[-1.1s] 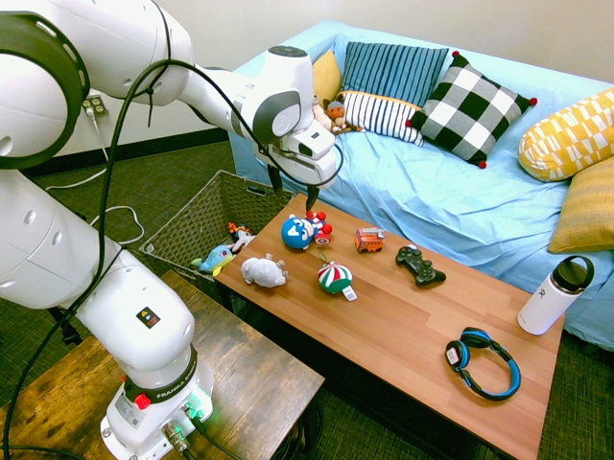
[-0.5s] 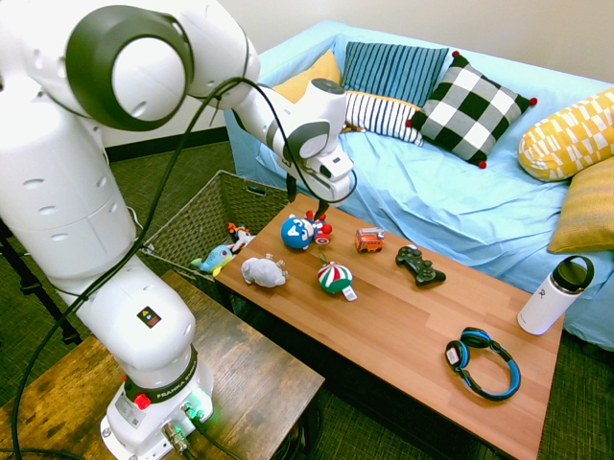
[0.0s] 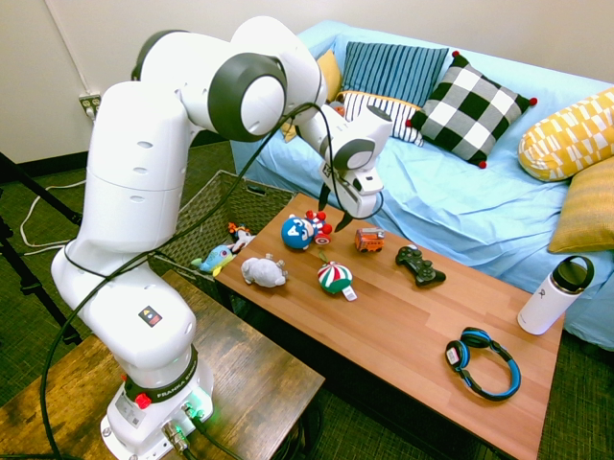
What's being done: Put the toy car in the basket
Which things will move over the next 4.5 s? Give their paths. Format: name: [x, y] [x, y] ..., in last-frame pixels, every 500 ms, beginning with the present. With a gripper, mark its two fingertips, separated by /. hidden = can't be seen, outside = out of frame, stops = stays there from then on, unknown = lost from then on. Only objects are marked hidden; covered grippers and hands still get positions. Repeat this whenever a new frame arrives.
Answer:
orange toy fire truck: [369, 240] [369, 240] [369, 240] [369, 239] [367, 236] [364, 223] [319, 183] [229, 153] [233, 193] [240, 230]
gripper: [335, 228]/[320, 209] [349, 246]/[339, 228] [362, 250]/[353, 232] [369, 246]/[361, 228] [365, 242]/[359, 229] [365, 232]/[360, 222] [336, 190]/[329, 181] [218, 153]/[209, 150] [227, 160]/[217, 158] [238, 156]/[222, 152]

